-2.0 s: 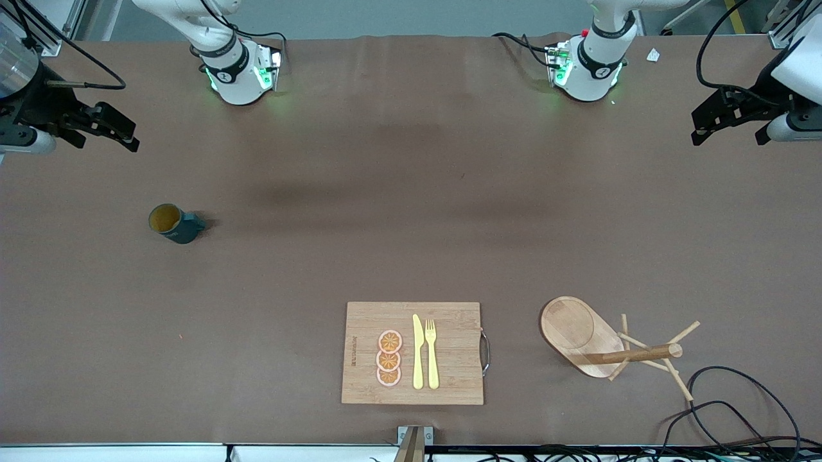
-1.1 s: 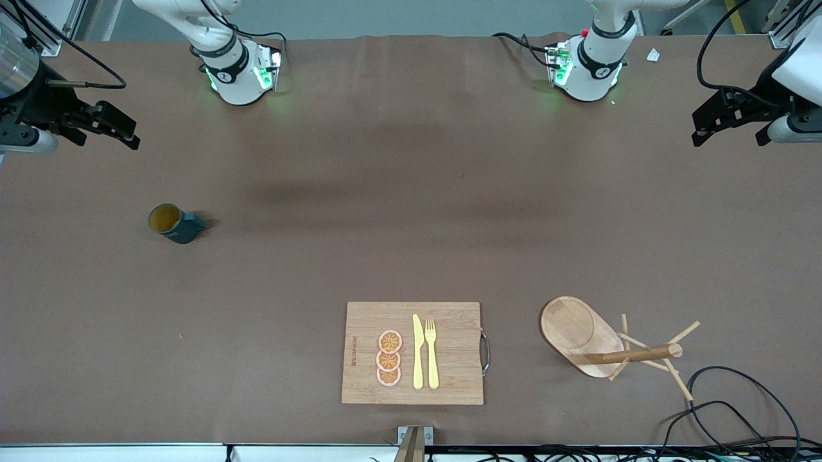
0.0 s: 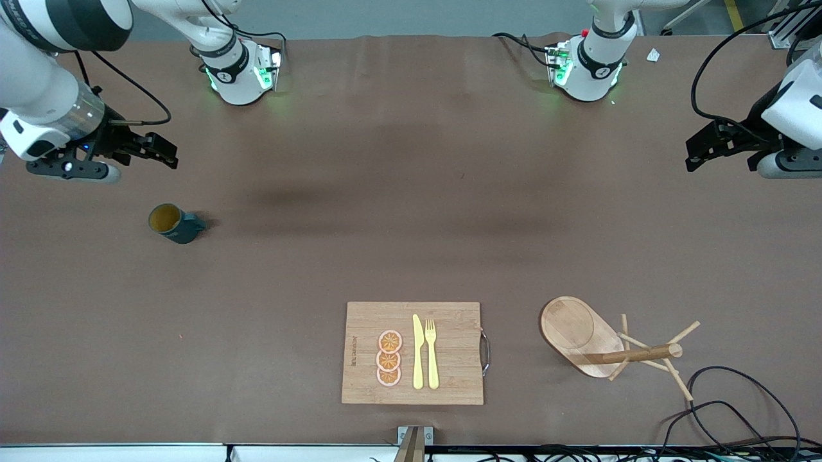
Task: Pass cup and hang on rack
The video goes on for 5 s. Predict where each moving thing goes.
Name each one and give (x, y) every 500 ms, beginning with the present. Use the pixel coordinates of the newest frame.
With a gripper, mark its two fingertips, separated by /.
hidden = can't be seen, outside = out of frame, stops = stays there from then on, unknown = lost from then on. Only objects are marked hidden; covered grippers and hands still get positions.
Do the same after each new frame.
robot's left gripper: (690, 167)/(747, 167) (696, 170)/(753, 169) (696, 170)/(753, 169) (697, 170)/(754, 168) (699, 169)/(757, 168) (697, 171)/(755, 169) (694, 175)/(750, 174) (688, 177)/(744, 176) (710, 176)/(766, 173) (719, 177)/(775, 172) (718, 181)/(775, 177)
robot's right gripper: (130, 161)/(174, 164) (144, 166)/(185, 169) (153, 170)/(193, 173) (170, 184)/(207, 185) (162, 195)/(198, 192) (169, 206)/(203, 203) (167, 209)/(202, 201) (167, 215)/(199, 198) (167, 222)/(189, 195) (158, 226)/(177, 198) (161, 225)/(180, 197)

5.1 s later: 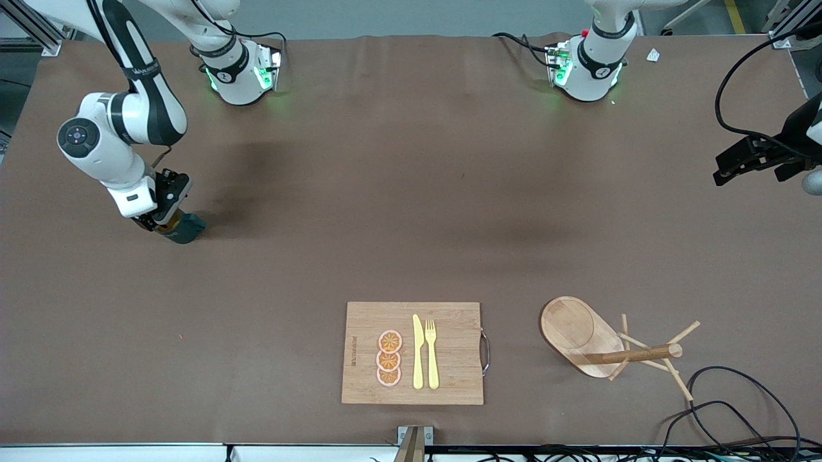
dark teal cup: (176, 223) (176, 223) (176, 225) (175, 224) (199, 214) (272, 196) (370, 180) (397, 175) (431, 174) (445, 181) (448, 184)
robot's left gripper: (718, 181)/(775, 177) (719, 182)/(776, 178) (721, 182)/(778, 178) (721, 182)/(779, 179) (721, 183)/(778, 179) (721, 183)/(778, 179) (715, 189)/(771, 185) (710, 194)/(765, 190) (698, 195)/(752, 193) (686, 197)/(740, 193) (670, 221)/(720, 215)
robot's right gripper: (162, 225)/(181, 196) (167, 225)/(184, 199) (176, 215)/(178, 212) (174, 214)/(175, 213) (204, 203)/(205, 202) (282, 186)/(283, 185) (380, 173)/(381, 173) (406, 183)/(407, 184) (431, 183)/(431, 184) (441, 195)/(441, 197) (448, 195)/(447, 197)

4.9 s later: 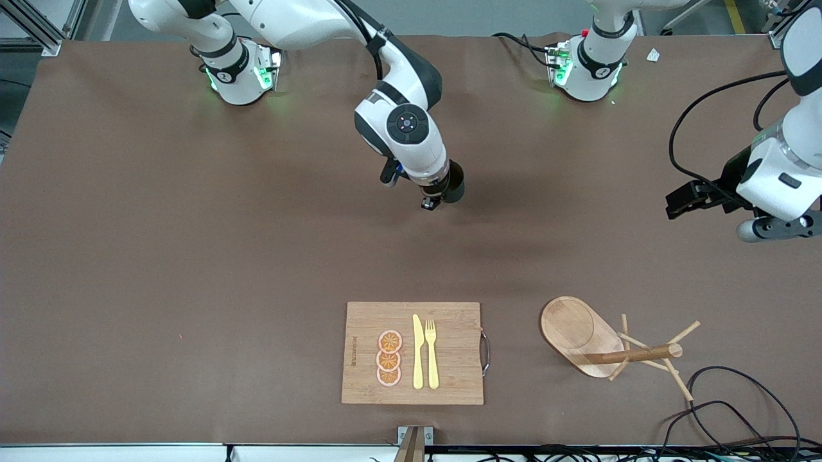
robot's left gripper: (671, 213)/(722, 208) (662, 236)/(711, 229) (645, 257)/(690, 247) (619, 257)/(664, 243) (580, 257)/(622, 241) (516, 259)/(554, 240) (455, 238)/(491, 218) (417, 217)/(445, 193) (407, 209)/(424, 180) (414, 204)/(424, 175) (424, 205)/(430, 178)
robot's right gripper: (443, 195)/(442, 196) (447, 199)/(446, 200) (451, 192)/(444, 209) (455, 187)/(442, 218) (423, 155)/(420, 192) (344, 141)/(368, 173) (229, 142)/(272, 154) (129, 160)/(175, 161) (80, 144)/(130, 146) (53, 135)/(106, 137) (57, 138)/(109, 140)

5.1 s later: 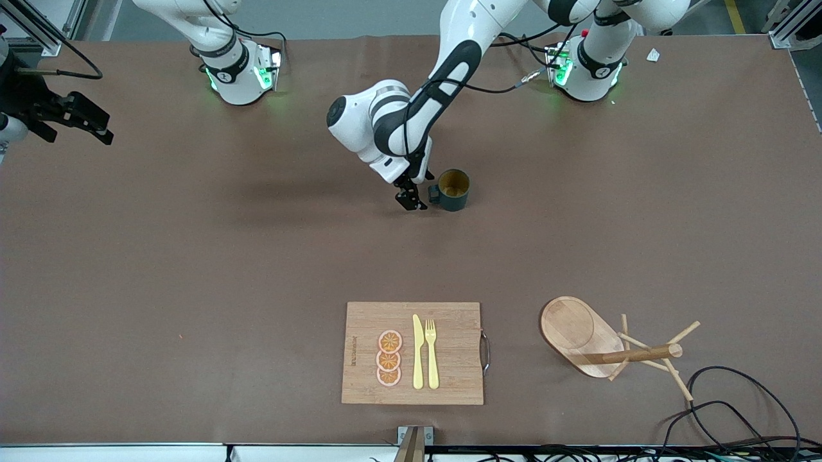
dark teal cup: (451, 190) (451, 190) (452, 192) (455, 196) (458, 199) (466, 208) (481, 231) (499, 251) (517, 269) (534, 287) (560, 298)
robot's left gripper: (425, 206)/(431, 178) (431, 206)/(434, 182) (433, 203)/(435, 187) (434, 201)/(435, 195) (436, 209)/(438, 203) (441, 213)/(443, 205) (451, 234)/(454, 225) (478, 256)/(482, 247) (502, 275)/(504, 266) (527, 291)/(527, 281) (564, 304)/(562, 293)

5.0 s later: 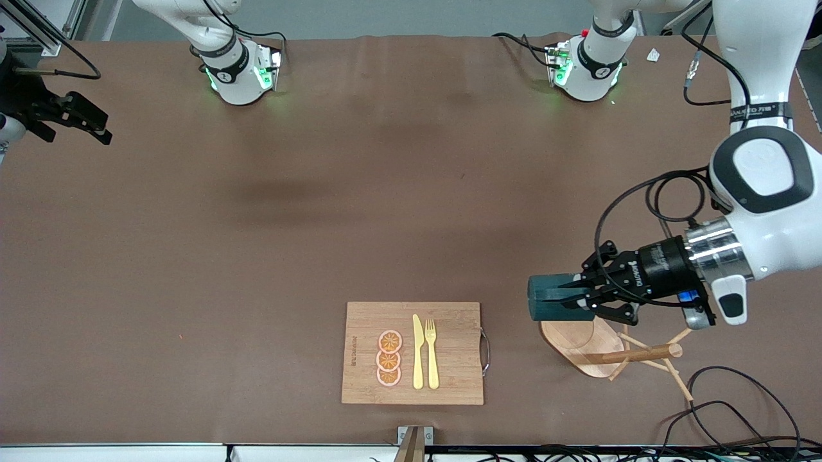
dark teal cup: (560, 298) (573, 305) (587, 310) (596, 317) (606, 321) (609, 321) (616, 323) stops
robot's left gripper: (563, 304)/(561, 293) (580, 304)/(578, 295) (598, 302)/(597, 295) (609, 311)/(606, 303) (621, 315)/(617, 307) (624, 316)/(620, 308) (631, 318)/(627, 311) stops

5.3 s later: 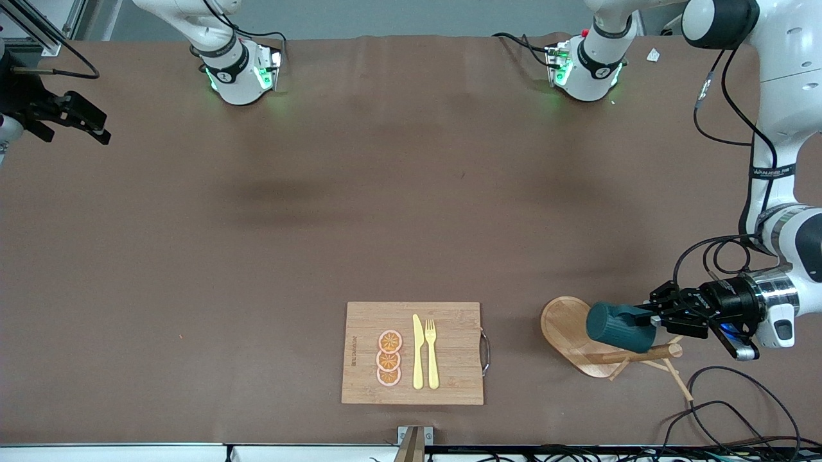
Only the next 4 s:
robot's left gripper: (636, 320)/(632, 314) (638, 321)/(634, 314) (645, 327)/(635, 312) (635, 317)/(629, 289) (619, 281)/(649, 265) (670, 226)/(723, 222) (705, 175)/(765, 181) (678, 152)/(731, 157) (660, 147)/(716, 150)

